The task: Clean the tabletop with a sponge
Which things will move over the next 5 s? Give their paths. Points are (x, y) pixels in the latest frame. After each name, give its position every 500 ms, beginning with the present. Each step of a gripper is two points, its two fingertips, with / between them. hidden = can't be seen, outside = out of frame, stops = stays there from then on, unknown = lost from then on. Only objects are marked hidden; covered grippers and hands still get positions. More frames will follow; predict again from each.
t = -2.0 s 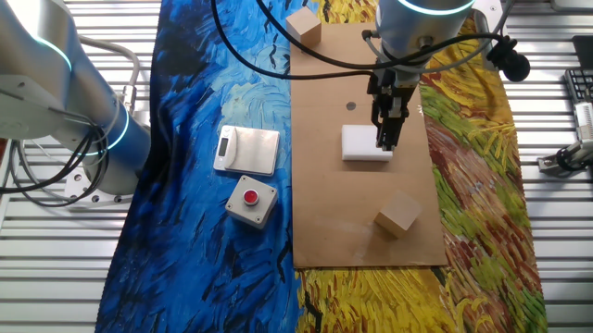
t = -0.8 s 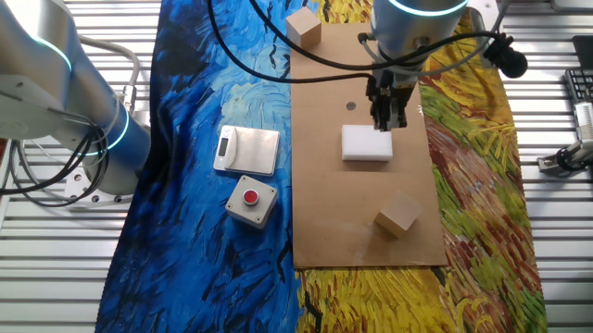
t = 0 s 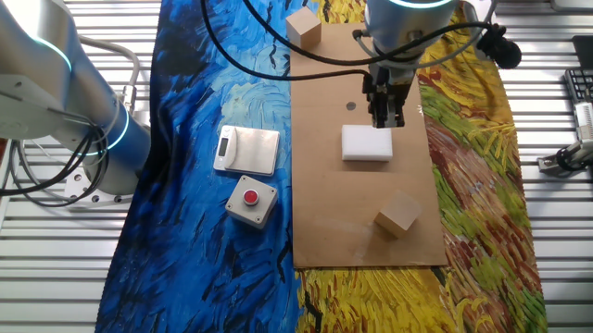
gripper: (377, 124)/(377, 124) (376, 125)/(376, 125) (378, 125)/(378, 125) (379, 125)/(379, 125) (378, 126)/(378, 126) (377, 126)/(377, 126) (377, 127)/(377, 127) (376, 130)/(376, 130) (379, 137)/(379, 137) (378, 135)/(378, 135) (373, 137)/(373, 137)

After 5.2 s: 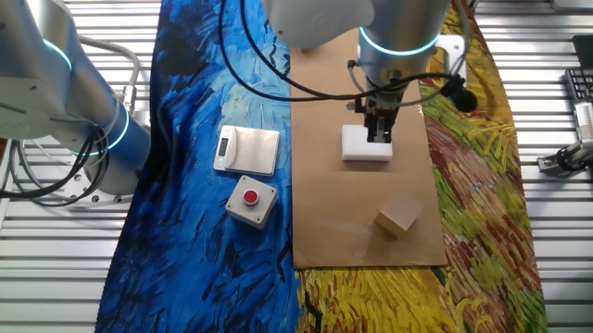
gripper: (375, 138)/(375, 138) (374, 138)/(374, 138) (373, 140)/(373, 140) (374, 140)/(374, 141) (373, 137)/(374, 144) (372, 126)/(375, 156) (371, 119)/(375, 161) (371, 121)/(375, 163) (370, 126)/(373, 162) stops

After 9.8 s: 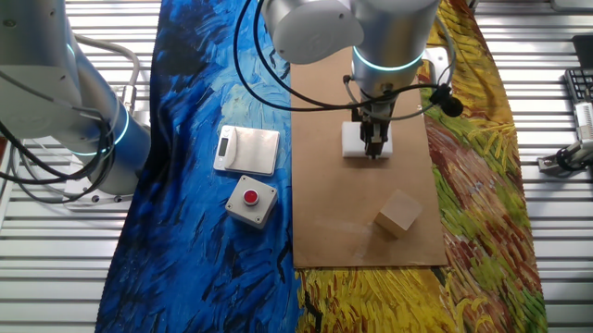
white sponge: (367, 139) (369, 135) (369, 132) (368, 130) (367, 126) (366, 123) (365, 118) (365, 114) (363, 112) (362, 110) (366, 113)
gripper: (370, 130)/(371, 154) (371, 125)/(373, 149) (372, 123)/(373, 146) (371, 120)/(372, 144) (370, 117)/(371, 140) (369, 114)/(370, 137) (369, 109)/(369, 132) (368, 105)/(368, 128) (366, 103)/(366, 126) stops

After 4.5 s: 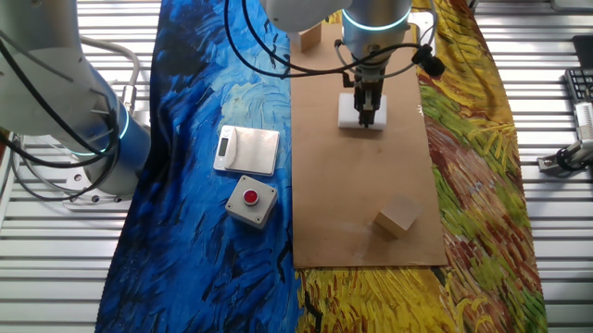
white sponge: (362, 110) (366, 113) (370, 116) (374, 119) (377, 122) (381, 125) (385, 128) (389, 131) (393, 134) (396, 137) (400, 140)
gripper: (366, 102)/(366, 124) (366, 100)/(366, 123) (366, 101)/(366, 124) (371, 102)/(371, 125) (382, 107)/(383, 130) (399, 116)/(401, 140) (424, 133)/(427, 158) (445, 153)/(449, 179) (461, 171)/(465, 198) (469, 183)/(474, 211) (472, 187)/(477, 216)

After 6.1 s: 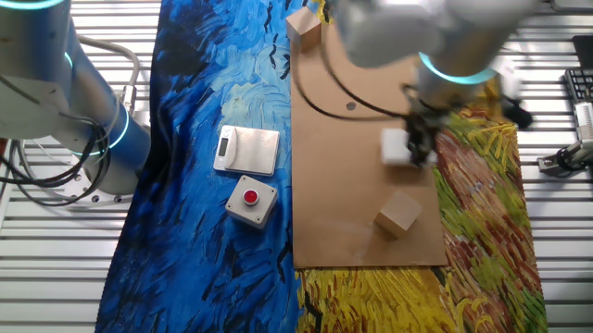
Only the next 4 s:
white sponge: (409, 147) (374, 118) (362, 109) stops
gripper: (409, 135)/(411, 160) (374, 106)/(375, 130) (366, 100)/(367, 123) stops

